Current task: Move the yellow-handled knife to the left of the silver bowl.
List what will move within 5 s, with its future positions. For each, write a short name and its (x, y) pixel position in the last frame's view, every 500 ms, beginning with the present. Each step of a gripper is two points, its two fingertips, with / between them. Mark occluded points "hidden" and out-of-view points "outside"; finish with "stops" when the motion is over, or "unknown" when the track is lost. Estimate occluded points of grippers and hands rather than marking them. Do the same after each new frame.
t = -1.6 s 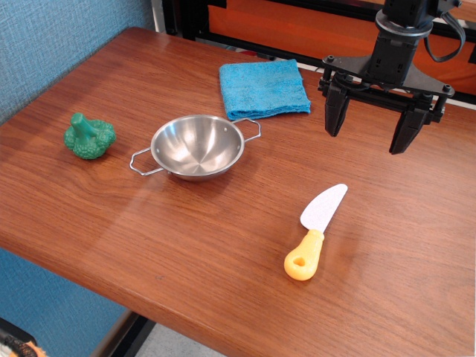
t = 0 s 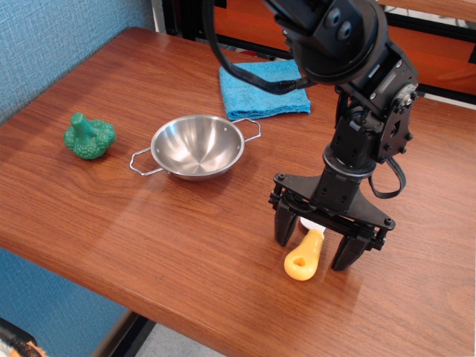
yellow-handled toy knife: (315, 231) (313, 233) (311, 234) (258, 161) (206, 87) (176, 70) (161, 90) (149, 106) stops
black robot gripper: (282, 245)/(338, 269) (285, 251)/(328, 270) (289, 258)/(318, 271) (241, 183)/(269, 190) (193, 108)/(220, 110) (168, 89)/(193, 86) (159, 106)/(179, 100) (150, 120)/(170, 109) (139, 117)/(174, 103) (139, 90)/(184, 84) (138, 77)/(196, 82)

